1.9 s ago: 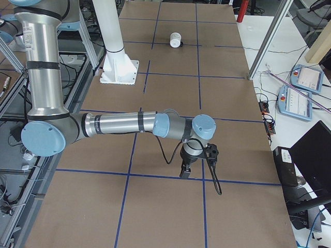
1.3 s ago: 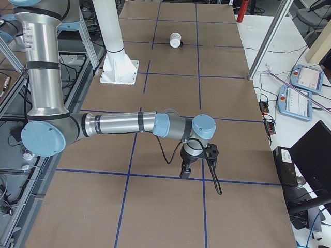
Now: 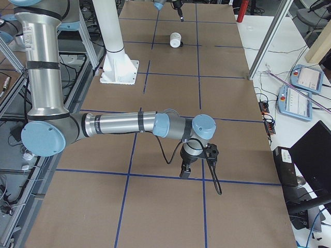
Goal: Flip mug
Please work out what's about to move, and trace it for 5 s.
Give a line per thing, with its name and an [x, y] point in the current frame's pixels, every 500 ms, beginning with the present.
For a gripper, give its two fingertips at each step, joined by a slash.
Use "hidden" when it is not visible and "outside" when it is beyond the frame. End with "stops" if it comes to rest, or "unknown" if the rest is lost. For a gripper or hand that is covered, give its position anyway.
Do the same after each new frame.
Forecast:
white mug: [176, 40] [176, 40] [176, 40] [176, 40] [175, 40] [173, 40] [177, 39] [181, 38] [182, 47] [182, 56] [182, 63]
left gripper: [182, 21]/[183, 21] [180, 26]/[181, 26] [178, 31]/[180, 31] [174, 33]/[175, 33] [172, 34]/[173, 34] [170, 36]/[172, 35] [175, 35]/[177, 35] [180, 34]/[182, 34] [182, 45]/[183, 44] [183, 55]/[185, 55] [184, 60]/[186, 61]

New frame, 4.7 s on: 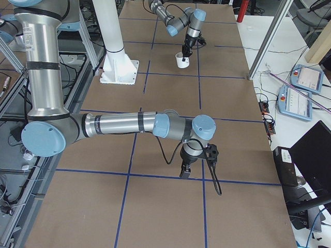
white mug: [183, 60] [181, 65] [179, 68] stops
left gripper: [183, 60]/[185, 59] [184, 60]/[187, 62] [186, 57]/[189, 60] [195, 30]/[197, 33] outside outside outside outside outside outside outside

